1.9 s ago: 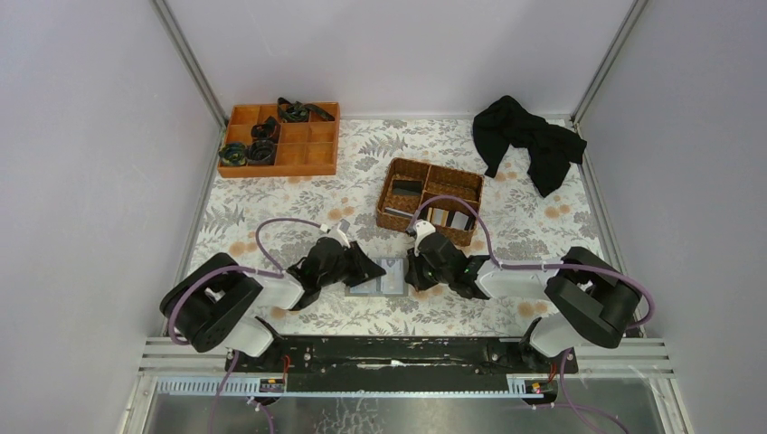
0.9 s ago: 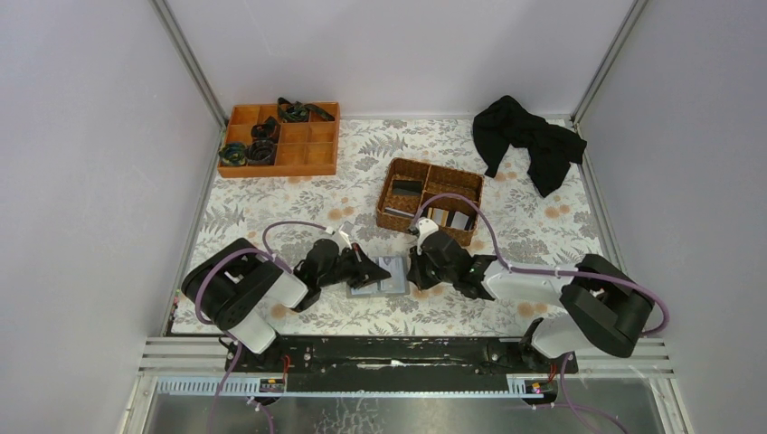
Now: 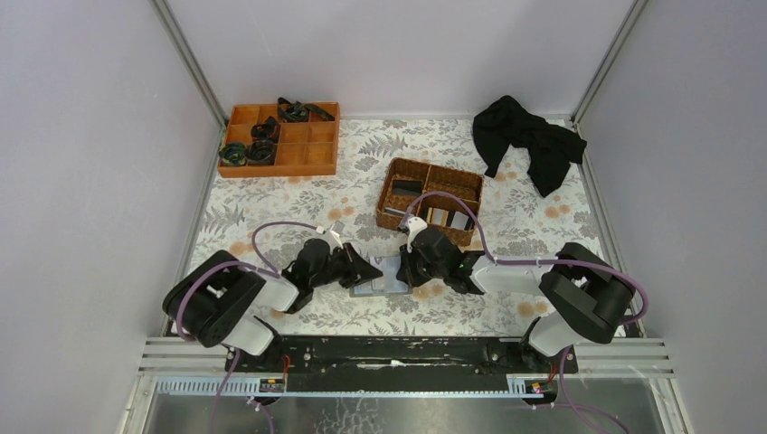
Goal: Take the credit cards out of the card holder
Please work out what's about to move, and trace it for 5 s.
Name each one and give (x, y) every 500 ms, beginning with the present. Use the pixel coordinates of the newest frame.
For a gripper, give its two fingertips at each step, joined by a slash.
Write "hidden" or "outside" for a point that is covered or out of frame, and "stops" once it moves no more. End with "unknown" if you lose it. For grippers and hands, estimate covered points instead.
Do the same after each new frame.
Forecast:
silver credit card: (375, 275) (370, 250) (365, 226) (364, 221) (364, 221) (367, 217) (372, 210) (379, 201) (379, 200) (386, 195) (425, 168)
robot's left gripper: (381, 274)/(382, 273) (370, 259)/(370, 259) (368, 222)/(368, 222) (364, 219)/(364, 219) (366, 222)/(366, 222) (366, 222)/(366, 222) (373, 209)/(373, 209) (378, 198)/(378, 198) (379, 201)/(379, 201) (380, 203)/(380, 203) (367, 219)/(373, 216)
robot's right gripper: (397, 274)/(397, 274) (398, 258)/(400, 257) (400, 176)/(418, 171) (417, 178)/(433, 174) (420, 181)/(423, 180) (409, 183)/(415, 181) (400, 166)/(415, 159) (393, 210)/(398, 204) (389, 206)/(391, 202) (391, 203)/(391, 203) (433, 150)/(433, 150)

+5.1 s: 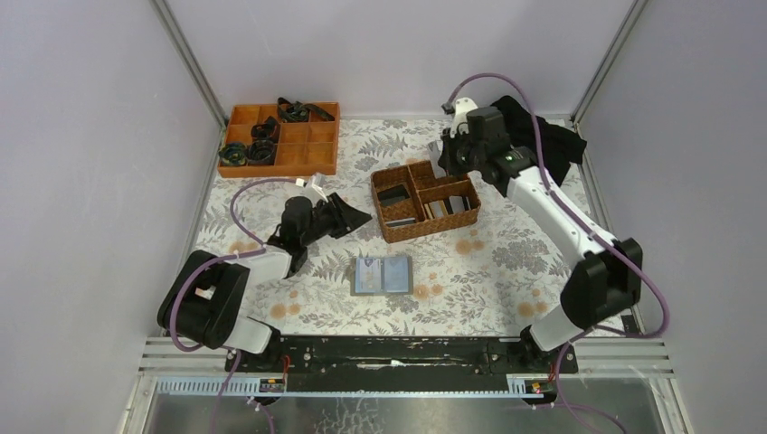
silver credit card: (439, 159) (458, 202) (457, 205) (457, 205) (457, 205) (457, 204) hidden (458, 204) stops
robot's left gripper: (366, 218)/(372, 215) (365, 223)/(371, 220) (366, 227)/(372, 224) (367, 227)/(374, 224) (368, 228)/(374, 225) (369, 229)/(376, 226) (368, 230)/(378, 226) (363, 254)/(363, 254) (357, 268)/(357, 268) stops
robot's right gripper: (442, 160)/(442, 160) (460, 188)/(460, 188) (467, 189)/(467, 189) (474, 190)/(474, 190) (473, 195)/(473, 195) (468, 193)/(479, 188) (420, 190)/(436, 180) (391, 261)/(401, 254) (373, 270)/(386, 261) (370, 279)/(382, 271) (367, 281)/(373, 277)

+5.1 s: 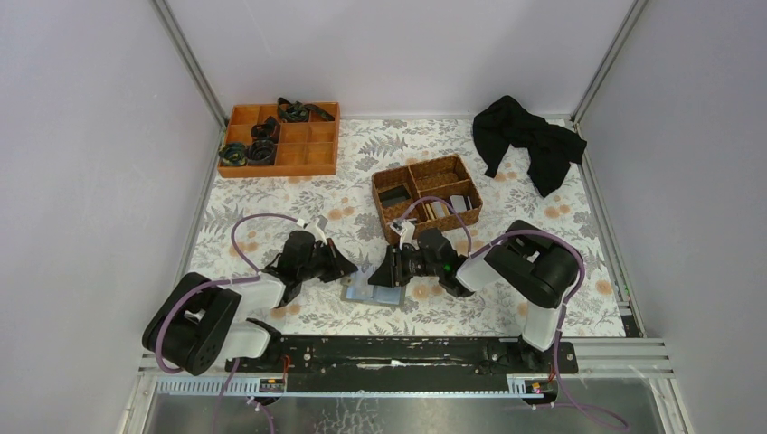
silver credit card: (366, 281) (368, 281) (384, 269) (438, 184) (468, 187) (467, 195) (458, 193) (431, 202) (408, 246) stops
robot's left gripper: (357, 268)/(357, 268) (357, 267)/(357, 267) (356, 266)/(356, 266) (363, 254)/(363, 254) (365, 254)/(365, 254) (364, 257)/(364, 257) (365, 256)/(365, 256) (375, 234)/(379, 235) (398, 235)/(398, 239) (403, 242)/(403, 242) (402, 234)/(402, 234)
robot's right gripper: (368, 280)/(371, 278) (371, 281)/(371, 281) (389, 269)/(389, 269) (441, 184)/(441, 184) (473, 180)/(473, 180) (468, 189)/(468, 189) (468, 185)/(468, 185) (438, 206)/(438, 206) (417, 248)/(417, 248) (413, 248)/(413, 248) (410, 245)/(411, 242)

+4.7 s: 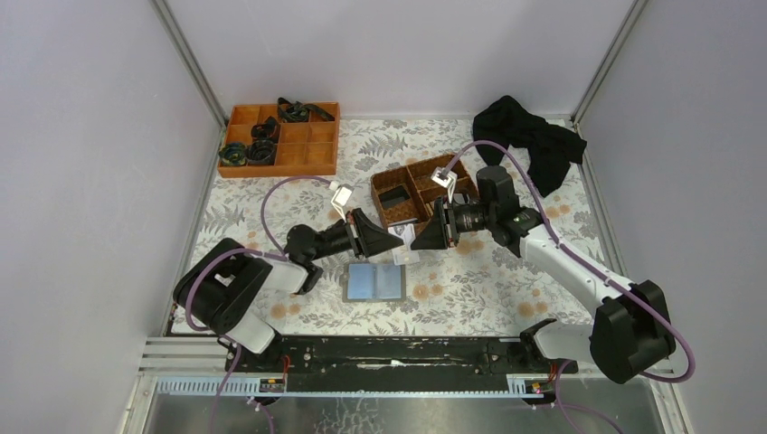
silver credit card: (404, 245) (406, 240) (408, 235) (441, 199) (467, 189) (472, 189) (469, 189) (456, 178) (424, 224) (411, 233) (402, 233)
robot's left gripper: (402, 239)/(402, 239) (403, 234)/(403, 234) (403, 231)/(403, 236) (385, 236)/(392, 237) (381, 243)/(390, 244) (382, 247)/(391, 248) (382, 246)/(391, 247) (387, 237)/(395, 239) (395, 229)/(397, 235) stops
robot's right gripper: (412, 247)/(413, 244) (409, 241)/(409, 240) (410, 239)/(410, 239) (439, 183)/(439, 183) (475, 183)/(475, 183) (471, 182)/(471, 182) (469, 184)/(469, 184) (459, 175)/(459, 175) (425, 227)/(425, 227) (407, 236)/(407, 236) (406, 235)/(406, 235)

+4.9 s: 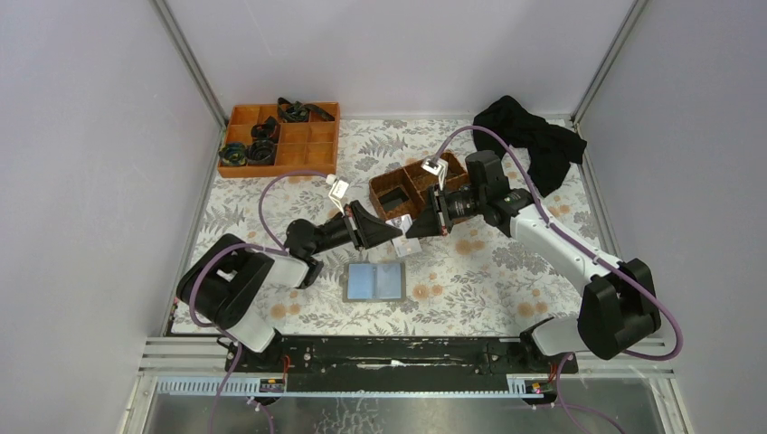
silver credit card: (403, 235) (399, 226) (397, 223) (398, 219) (432, 195) (465, 198) (469, 197) stops
robot's left gripper: (401, 228)/(401, 228) (396, 221)/(396, 221) (394, 218)/(394, 218) (394, 217)/(394, 218) (382, 235)/(383, 235) (382, 235)/(384, 235) (379, 234)/(381, 235) (380, 234)/(382, 235) (382, 234)/(383, 234) (378, 244)/(383, 245) (361, 267)/(361, 267)
robot's right gripper: (406, 236)/(406, 236) (404, 237)/(404, 235) (401, 234)/(401, 232) (402, 230)/(402, 230) (440, 184)/(440, 184) (469, 195)/(469, 195) (472, 197)/(472, 197) (469, 192)/(484, 185) (455, 171)/(470, 165) (418, 256)/(419, 256) (398, 272)/(398, 272)

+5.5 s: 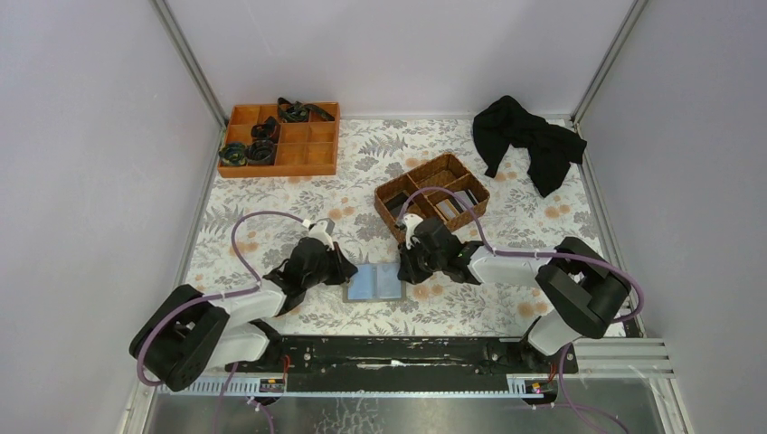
robot's right gripper: (397, 275)/(399, 274) (391, 277)/(392, 276) (385, 278)/(386, 277) (379, 277)/(391, 267) (384, 287)/(394, 280) (381, 284)/(388, 279) (379, 278)/(379, 278) (371, 270)/(372, 270) (378, 261)/(378, 261) (376, 262)/(376, 262) (382, 258)/(382, 258)

